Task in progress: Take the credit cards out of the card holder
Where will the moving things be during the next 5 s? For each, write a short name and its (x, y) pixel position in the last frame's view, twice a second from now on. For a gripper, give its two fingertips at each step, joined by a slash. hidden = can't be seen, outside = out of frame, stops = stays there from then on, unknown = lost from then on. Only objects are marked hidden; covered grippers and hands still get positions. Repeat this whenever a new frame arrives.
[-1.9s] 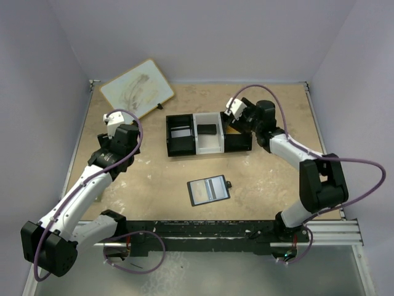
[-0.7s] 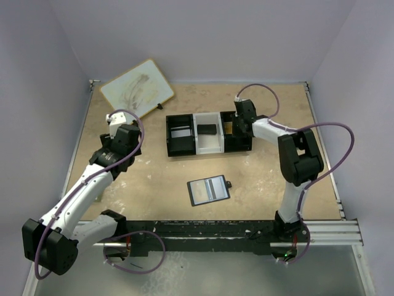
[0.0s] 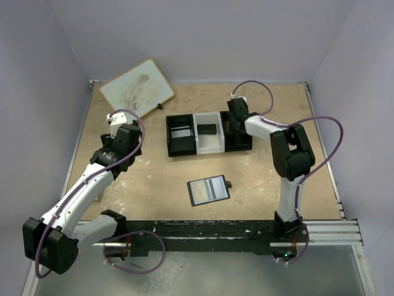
silver card with black stripe: (217, 188) (217, 188) (217, 188) (217, 188) (213, 184) (208, 185) stops
gold card: (199, 192) (199, 192) (199, 192) (199, 192) (198, 195) (218, 198) stops
robot's left gripper: (116, 152)/(131, 147) (121, 152)/(136, 148) (171, 161)/(185, 161) (194, 173)/(207, 176) (194, 180)/(206, 183) (203, 200)/(214, 201) (200, 201)/(212, 202) (181, 186)/(193, 185) (188, 181)/(199, 181) (201, 181)/(209, 182) (201, 184)/(205, 184)
robot's right gripper: (234, 129)/(235, 129) (236, 117)/(245, 118) (217, 174)/(230, 176) (219, 195)/(230, 198) (213, 188)/(224, 193) (203, 172)/(214, 174) (209, 170)/(222, 172) (215, 184)/(219, 186) (212, 185)/(213, 186) stops

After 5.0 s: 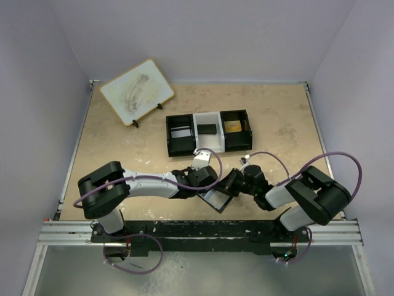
silver card with black stripe: (207, 187) (208, 188) (208, 189) (209, 190) (211, 192) (212, 194) (216, 192) (220, 191) (222, 190) (224, 189) (225, 188)
gold card: (220, 197) (220, 198) (220, 198) (220, 199) (221, 199) (221, 200) (224, 198) (227, 194) (227, 193) stops
robot's left gripper: (201, 184)/(203, 184) (201, 184)/(202, 184) (201, 183)/(202, 183) (201, 183)/(202, 184) (200, 184)/(200, 184) (197, 184)/(197, 184) (213, 181)/(214, 181) (207, 184)/(207, 184) (207, 184)/(207, 184) (206, 184)/(206, 184) (218, 177)/(220, 178)
robot's right gripper: (212, 187)/(213, 187) (213, 187)/(213, 187) (216, 191)/(216, 191) (213, 188)/(215, 190) (216, 187)/(216, 187) (218, 192)/(218, 192) (220, 188)/(220, 188) (225, 183)/(225, 183) (220, 183)/(222, 184) (226, 182)/(226, 182) (225, 185)/(225, 185)

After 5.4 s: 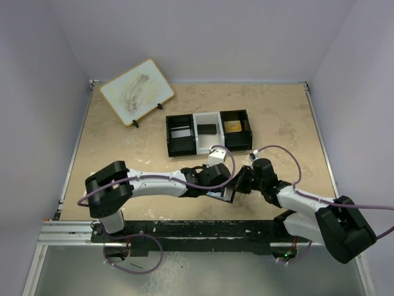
silver card with black stripe: (226, 188) (226, 188) (226, 188) (227, 188) (227, 178) (221, 157) hidden hidden hidden hidden hidden
robot's left gripper: (218, 182)/(219, 182) (215, 185)/(215, 185) (214, 185)/(214, 185) (214, 185)/(214, 185) (206, 182)/(207, 182) (162, 153)/(175, 152) (116, 155)/(132, 148) (106, 153)/(122, 144) stops
robot's right gripper: (225, 185)/(225, 185) (223, 184)/(225, 185) (221, 185)/(221, 185) (223, 185)/(223, 185) (228, 177)/(228, 177) (223, 154)/(223, 154) (204, 141)/(204, 141) (181, 129)/(181, 129) stops

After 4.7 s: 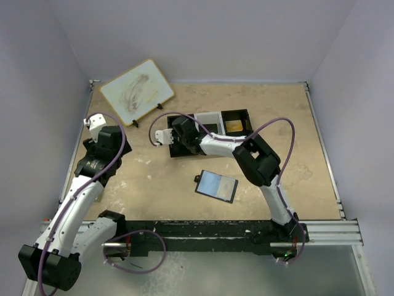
robot's right gripper: (180, 130)/(180, 130) (180, 133)/(180, 129) (176, 126)/(177, 125) (177, 139)/(177, 139) (182, 138)/(182, 138) (180, 132)/(180, 132) (179, 130)/(180, 130) (180, 133)/(180, 133) (178, 132)/(178, 132) (176, 131)/(177, 131) (174, 116)/(176, 116)

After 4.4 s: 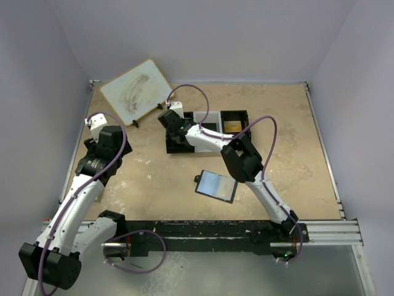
robot's left gripper: (105, 153)/(121, 144) (105, 153)/(121, 144) (106, 153)/(121, 144) (106, 153)/(122, 144) (106, 153)/(122, 144) (121, 153)/(137, 146) (172, 169)/(185, 168) (187, 182)/(199, 182) (195, 185)/(199, 185) stops
robot's right gripper: (176, 131)/(177, 131) (174, 119)/(176, 119) (179, 117)/(180, 117) (183, 114)/(184, 114) (183, 110)/(185, 109) (214, 127)/(231, 128) (225, 178)/(234, 180) (224, 186)/(231, 189) (223, 185)/(227, 187) (223, 183)/(226, 185) (222, 178)/(229, 180)

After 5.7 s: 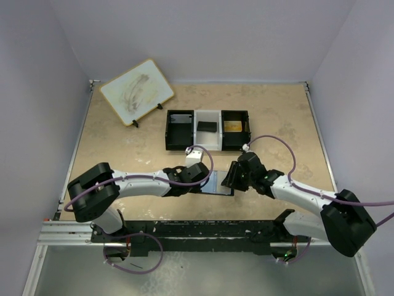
gold card: (224, 183) (224, 183) (224, 183) (224, 183) (223, 183) (220, 183) (217, 182) stops
robot's left gripper: (197, 185)/(197, 185) (197, 186)/(197, 186) (197, 186)/(197, 186) (197, 186)/(197, 186) (197, 186)/(197, 186) (197, 186)/(197, 186) (197, 185)/(197, 185) (198, 174)/(201, 174) (210, 180)/(216, 180) (206, 181)/(211, 181) (208, 184)/(210, 183)
robot's right gripper: (221, 183)/(228, 185) (224, 182)/(231, 184) (225, 181)/(232, 183) (223, 180)/(230, 182) (221, 182)/(227, 183) (216, 180)/(221, 182) (215, 177)/(220, 178) (219, 180)/(223, 181) stops

